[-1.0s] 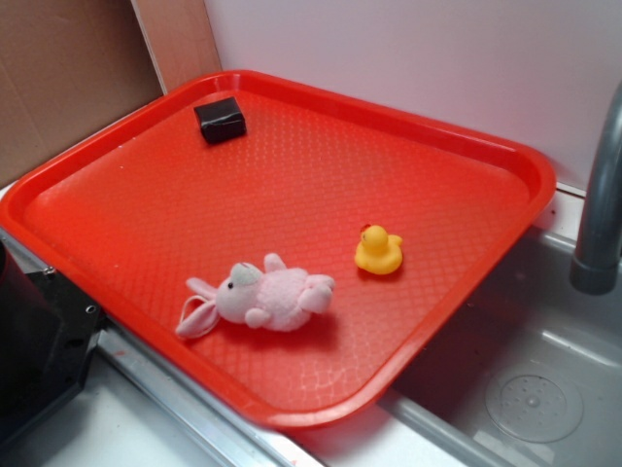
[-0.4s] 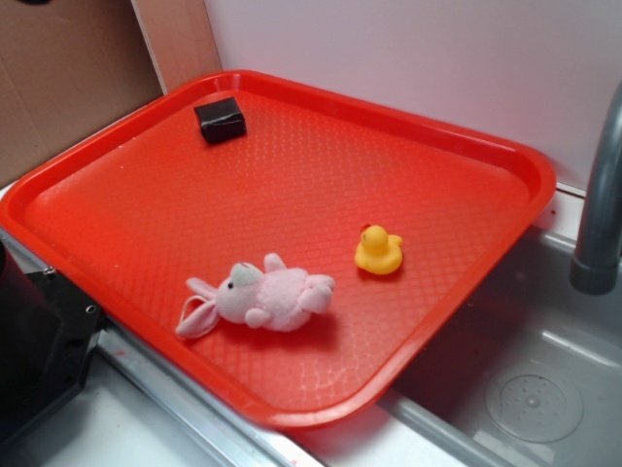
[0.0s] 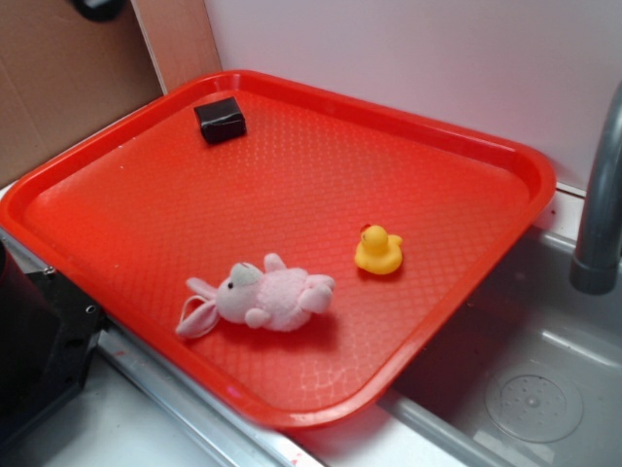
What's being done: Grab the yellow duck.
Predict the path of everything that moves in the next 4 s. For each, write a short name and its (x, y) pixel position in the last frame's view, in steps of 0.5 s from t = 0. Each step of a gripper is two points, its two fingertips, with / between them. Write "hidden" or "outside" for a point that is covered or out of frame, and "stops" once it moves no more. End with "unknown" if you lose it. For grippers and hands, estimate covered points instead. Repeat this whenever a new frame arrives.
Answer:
yellow rubber duck: (378, 251) (378, 251) (378, 251) (378, 251) (378, 251) (378, 251) (343, 202) (282, 131) (150, 17)
robot's right gripper: outside/(120, 11) (235, 57)/(265, 85) (316, 138)/(347, 180) (360, 192)/(390, 238) (376, 217)/(401, 265) (374, 238)/(398, 290) (373, 238)/(391, 273) (285, 121)/(319, 145) (143, 25)/(187, 33)

